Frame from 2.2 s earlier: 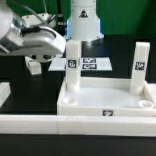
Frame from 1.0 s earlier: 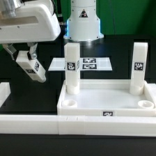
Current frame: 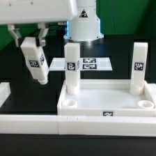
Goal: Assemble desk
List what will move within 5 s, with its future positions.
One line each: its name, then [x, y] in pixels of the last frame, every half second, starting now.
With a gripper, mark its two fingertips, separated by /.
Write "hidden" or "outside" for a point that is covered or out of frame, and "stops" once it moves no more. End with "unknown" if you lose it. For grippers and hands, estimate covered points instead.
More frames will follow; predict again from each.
white table leg: [35, 60] [63, 60] [91, 60] [112, 61] [145, 63] [148, 69] [149, 74] [148, 76] [147, 79] [146, 79] [146, 79]
gripper: [26, 45]/[39, 44] [42, 38]/[57, 38] [77, 37]/[93, 37] [92, 39]/[108, 38] [141, 42]/outside [143, 46]/outside [145, 53]/outside [145, 56]/outside [143, 61]/outside [140, 61]/outside [132, 58]/outside

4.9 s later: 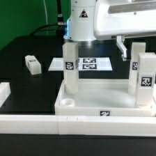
white table leg: [146, 79] [146, 79] [146, 79] [146, 79] [146, 79] [146, 79] [145, 80] [146, 82] [147, 83] stops
white square tabletop: [104, 99] [104, 99] [104, 99] [104, 99] [104, 99] [105, 99] [105, 99] [106, 100] [107, 101] stops
gripper: [132, 59]/outside [133, 43]/outside [132, 51]/outside [126, 60]/outside [131, 62]/outside [139, 62]/[155, 60] [139, 62]/[155, 62] [141, 62]/[154, 64] [144, 62]/[152, 65] [139, 61]/outside [132, 63]/outside

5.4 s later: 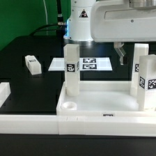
gripper: [129, 64]/outside [131, 67]/outside [143, 66]/outside [143, 66]/outside [141, 66]/outside [144, 65]/[155, 69] [145, 65]/[154, 69] [138, 63]/outside [135, 65]/outside [134, 66]/outside [142, 66]/outside

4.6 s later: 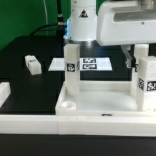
gripper: [133, 67]/outside [142, 66]/outside [141, 66]/outside [143, 65]/[155, 68] [147, 65]/[155, 69] [140, 63]/outside [137, 65]/outside [137, 66]/outside [138, 67]/outside [143, 67]/outside [142, 66]/outside

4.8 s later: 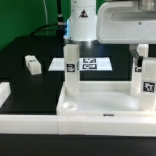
white table leg: [148, 84] [148, 84] [147, 85] [147, 85] [147, 85] [147, 85] [148, 85] [147, 85] [141, 85] [141, 84] [140, 83]
white square tabletop: [107, 101] [107, 101] [107, 101] [107, 101] [107, 101] [107, 101] [107, 101] [106, 101] [102, 99] [101, 99] [100, 99]
gripper: [143, 66]/outside [143, 65]/outside [143, 64]/outside [135, 64]/outside [136, 66]/outside [136, 68]/outside [145, 67]/outside [144, 67]/outside [134, 66]/[149, 68] [123, 65]/[148, 70] [115, 46]/[149, 48]

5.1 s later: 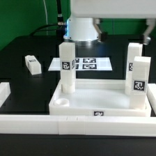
gripper: [106, 42]/[139, 43] [85, 43]/[118, 45] [54, 49]/[86, 49] [45, 51]/[77, 50] [12, 55]/[42, 54] [10, 55]/[39, 55] [11, 59]/[37, 58] [14, 61]/[38, 60] [18, 63]/[41, 62] [19, 62]/[41, 61] [22, 63]/[43, 60]

